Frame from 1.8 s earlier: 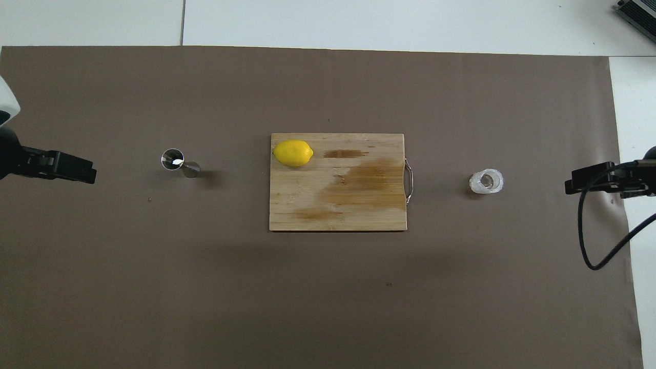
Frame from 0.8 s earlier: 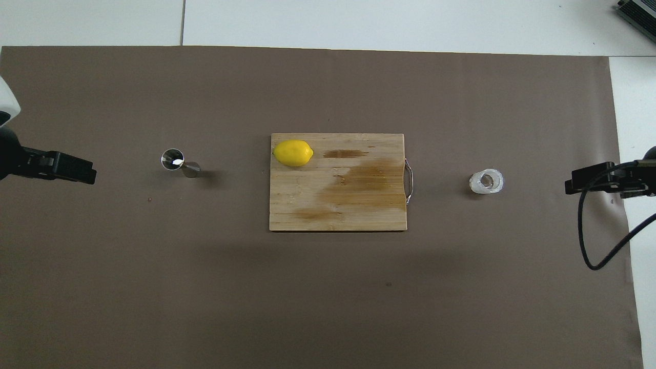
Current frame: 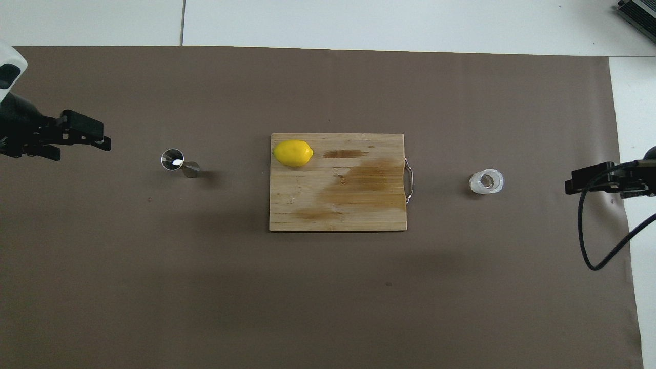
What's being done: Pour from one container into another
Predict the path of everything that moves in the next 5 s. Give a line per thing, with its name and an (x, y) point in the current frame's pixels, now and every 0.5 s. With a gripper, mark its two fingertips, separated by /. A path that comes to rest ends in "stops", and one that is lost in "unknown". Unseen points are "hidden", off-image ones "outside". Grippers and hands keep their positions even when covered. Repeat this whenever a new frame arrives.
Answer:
metal jigger: (180, 163) (180, 163) (180, 163) (180, 163) (180, 163) (180, 163) (180, 163) (180, 163) (180, 162) (183, 157) (207, 146)
robot's left gripper: (105, 144)/(57, 154) (120, 134)/(90, 167) (132, 126)/(128, 171) (134, 133)/(143, 174) (149, 139)/(163, 174) (163, 143)/(178, 176) (163, 141)/(178, 174) (164, 141)/(179, 174) (172, 147)/(180, 164) (172, 145)/(180, 163) (197, 132)/(204, 151)

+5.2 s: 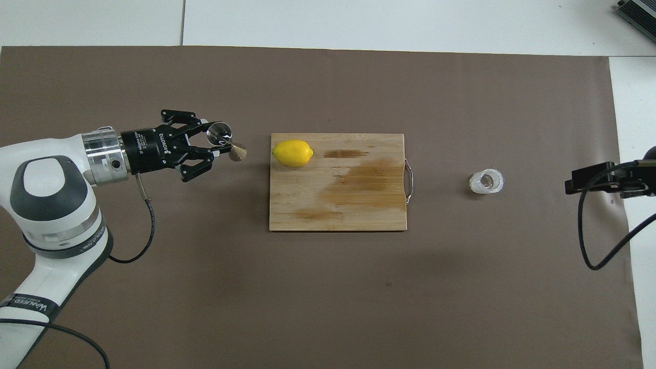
metal jigger: (226, 140) (261, 137) (305, 145) (354, 162) (365, 167) (366, 169) stops
robot's left gripper: (217, 125)/(224, 145) (275, 118)/(287, 136) (313, 135)/(327, 151) (351, 148)/(364, 165) (360, 153)/(373, 169) (360, 155)/(373, 171) (359, 155)/(373, 173) (356, 153)/(373, 175) (351, 149)/(375, 180) (350, 128)/(378, 162) (324, 85)/(348, 126)
robot's right gripper: (622, 191)/(570, 187) (622, 191)/(570, 187) (622, 191)/(570, 187) (622, 191)/(570, 187) (622, 191)/(570, 187) (622, 191)/(570, 187) (622, 191)/(570, 187) (622, 191)/(570, 187) (622, 191)/(570, 188) (624, 174)/(581, 194) (581, 151)/(560, 187)

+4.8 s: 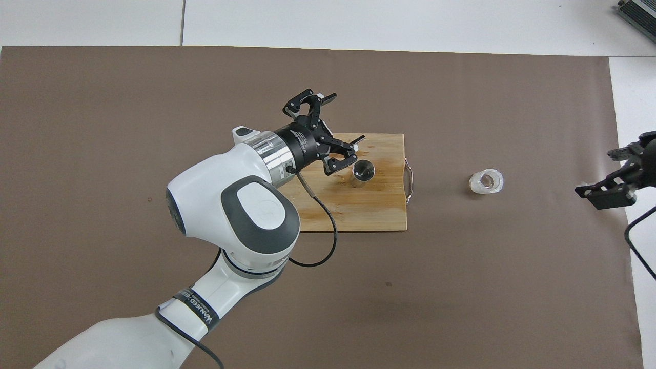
small clear glass: (486, 181) (486, 181) (486, 181) (486, 181) (486, 181) (486, 181) (485, 181) (484, 178) (469, 163) (429, 149) (384, 153)
robot's left gripper: (334, 97)/(361, 135) (315, 78)/(332, 123) (287, 85)/(287, 130) (258, 106)/(235, 141) (202, 117)/(164, 137) (155, 127)/(110, 137) (120, 135)/(68, 141) (83, 153)/(25, 155) (81, 167)/(23, 167) (86, 175)/(29, 176) (87, 178)/(30, 178)
robot's right gripper: (612, 157)/(581, 190) (538, 142)/(528, 178) (502, 156)/(500, 191) (488, 167)/(490, 201) (482, 162)/(484, 196) (475, 161)/(476, 194) (475, 167)/(476, 196) (473, 170)/(473, 188) (443, 150)/(441, 169) (403, 137)/(398, 158) (386, 146)/(382, 167)

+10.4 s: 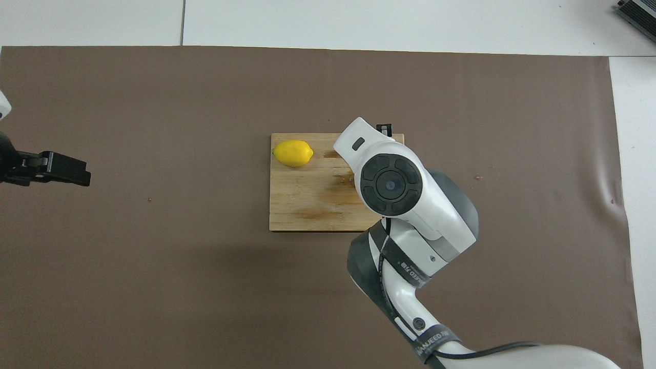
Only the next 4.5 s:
small clear glass: hidden hidden (446, 139) (471, 158) (475, 171) stops
robot's right gripper: (384, 145)/(385, 167) (389, 143)/(387, 166) (445, 129)/(440, 152) (466, 150)/(462, 170) (468, 162)/(464, 180) (470, 155)/(463, 187) (479, 151)/(470, 187) (515, 148)/(495, 182) (556, 167)/(521, 189) (610, 190)/(557, 191)

